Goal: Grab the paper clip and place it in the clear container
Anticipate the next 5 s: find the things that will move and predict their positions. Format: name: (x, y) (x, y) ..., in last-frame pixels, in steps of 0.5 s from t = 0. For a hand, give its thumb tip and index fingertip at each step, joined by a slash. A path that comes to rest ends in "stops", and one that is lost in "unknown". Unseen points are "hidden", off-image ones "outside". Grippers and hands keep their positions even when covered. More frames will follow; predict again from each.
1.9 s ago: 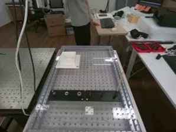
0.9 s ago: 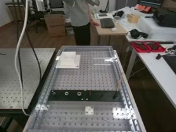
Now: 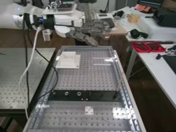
five-fingered robot hand: (97, 45)/(108, 35) (93, 80)/(106, 72) (98, 98)/(110, 89) (103, 116)/(114, 107) (106, 130)/(118, 121) (106, 131)/(118, 126) (106, 131)/(119, 129) stops
human hand in black glove on the left: (92, 2)/(97, 1) (93, 11)/(97, 10) (94, 16)/(99, 15) (95, 21)/(100, 19) (96, 25)/(101, 24) (97, 27)/(101, 26) (97, 29)/(101, 27) stops

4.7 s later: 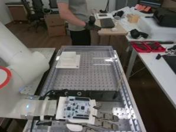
five-fingered robot hand: (107, 131)/(118, 128) (107, 131)/(118, 128) (107, 131)/(118, 129) (108, 131)/(119, 128) (112, 110)/(121, 99) (112, 72)/(118, 59) (110, 40)/(114, 29) (110, 44)/(113, 35) (113, 56)/(116, 49) (115, 59)/(118, 54) (114, 59)/(118, 54)
human hand in black glove on the left: (97, 30)/(101, 29) (97, 30)/(101, 28) (97, 29)/(101, 28) (97, 27)/(101, 25) (97, 16)/(101, 13) (96, 9)/(99, 6) (95, 7)/(98, 4) (95, 11)/(99, 9) (97, 15)/(101, 13) (98, 16)/(102, 14) (98, 13)/(102, 11)

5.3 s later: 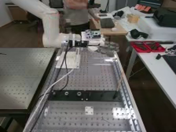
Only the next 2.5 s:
five-fingered robot hand: (113, 55)/(119, 50) (110, 46)/(117, 39) (107, 42)/(115, 34) (105, 41)/(114, 33) (105, 40)/(115, 31) (106, 38)/(115, 29)
human hand in black glove on the left: (97, 7)/(101, 5) (95, 3)/(99, 1) outside outside outside outside
bare human hand on the right: (96, 21)/(100, 19) (100, 23)/(105, 21) (102, 23)/(108, 22) outside outside outside

